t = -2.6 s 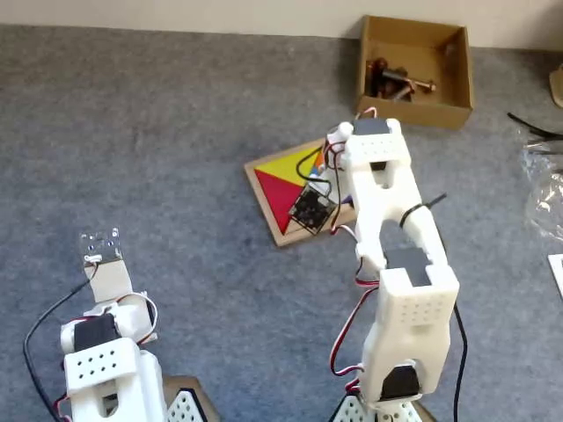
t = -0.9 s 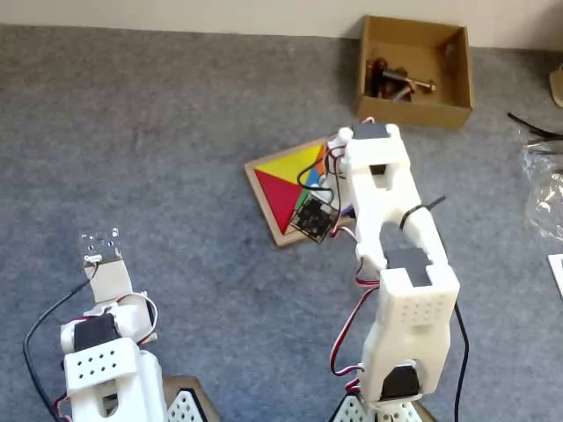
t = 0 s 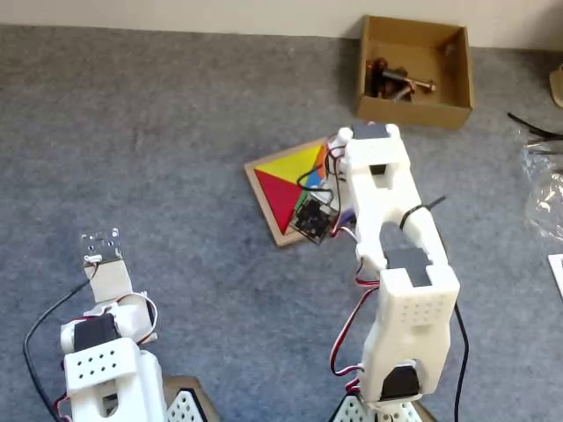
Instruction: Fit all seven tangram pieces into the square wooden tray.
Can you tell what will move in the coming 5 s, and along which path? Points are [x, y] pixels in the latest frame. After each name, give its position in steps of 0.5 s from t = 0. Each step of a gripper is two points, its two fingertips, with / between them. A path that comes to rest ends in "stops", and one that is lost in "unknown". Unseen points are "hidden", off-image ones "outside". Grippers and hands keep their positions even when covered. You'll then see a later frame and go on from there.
right gripper: [354, 208]/[347, 201] [353, 205]/[346, 198] [348, 205]/[341, 198] [346, 203]/[339, 196] [345, 199]/[345, 193] [344, 195]/[351, 190] [354, 210]/[362, 205] [364, 224]/[373, 220] [371, 239]/[381, 238] [375, 254]/[386, 254] [379, 269]/[389, 269]

